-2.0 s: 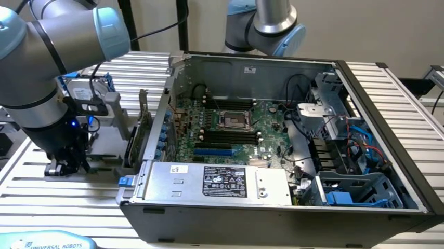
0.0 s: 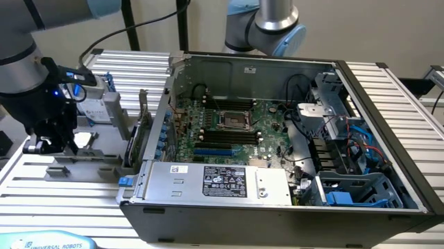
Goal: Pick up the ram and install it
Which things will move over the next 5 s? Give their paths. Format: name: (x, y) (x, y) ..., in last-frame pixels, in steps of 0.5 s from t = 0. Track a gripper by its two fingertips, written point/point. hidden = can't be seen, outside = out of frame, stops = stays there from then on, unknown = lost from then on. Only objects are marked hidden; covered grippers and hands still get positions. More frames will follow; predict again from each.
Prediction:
green RAM stick: (68, 155) (70, 147) (71, 139) (73, 130) (81, 123) (91, 117) (101, 110) (111, 103) (125, 103) (139, 103) (154, 103)
gripper: (72, 152)/(71, 153) (70, 145)/(69, 146) (71, 137)/(70, 139) (75, 129)/(74, 131) (83, 121)/(82, 122) (92, 111)/(91, 113) (103, 104)/(102, 105) (116, 101)/(116, 102) (131, 100)/(130, 102) (145, 100)/(145, 102) (160, 101)/(159, 102)

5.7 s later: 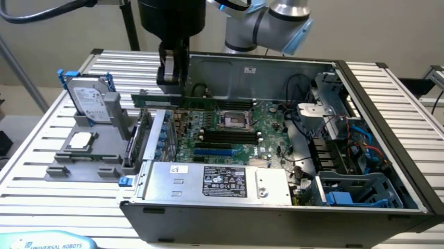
green RAM stick: (173, 102) (195, 103) (210, 102) (217, 101) (221, 98) (226, 96) (230, 95) (234, 97) stops
gripper: (179, 100)/(179, 102) (202, 101)/(202, 102) (215, 101)/(215, 102) (221, 98)/(221, 99) (225, 96)/(225, 97) (228, 94)/(228, 95) (233, 94)/(233, 95) (239, 97)/(239, 98) stops

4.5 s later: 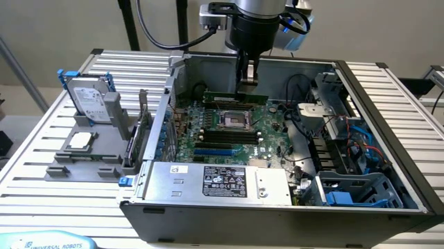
green RAM stick: (236, 98) (236, 100) (235, 102) (235, 104) (235, 106) (234, 108) (234, 111) (234, 114) (234, 116) (234, 119) (234, 122)
gripper: (239, 97)/(239, 98) (239, 97)/(239, 98) (239, 99)/(239, 100) (238, 102)/(238, 103) (238, 104)/(238, 105) (237, 107)/(237, 108) (237, 110)/(237, 111) (236, 113)/(236, 114) (236, 116)/(236, 117) (237, 119)/(237, 119) (237, 121)/(237, 122)

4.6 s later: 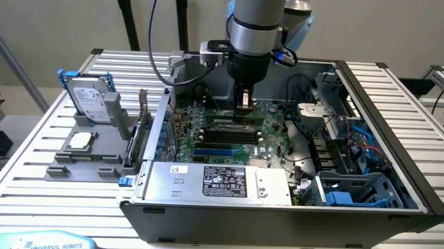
green RAM stick: (234, 120) (234, 123) (234, 125) (233, 128) (233, 130) (232, 132) stops
gripper: (237, 119)/(237, 120) (237, 121)/(237, 122) (237, 124)/(237, 125) (236, 127)/(236, 128) (236, 129)/(236, 130) (235, 130)/(235, 131) (235, 132)/(235, 132) stops

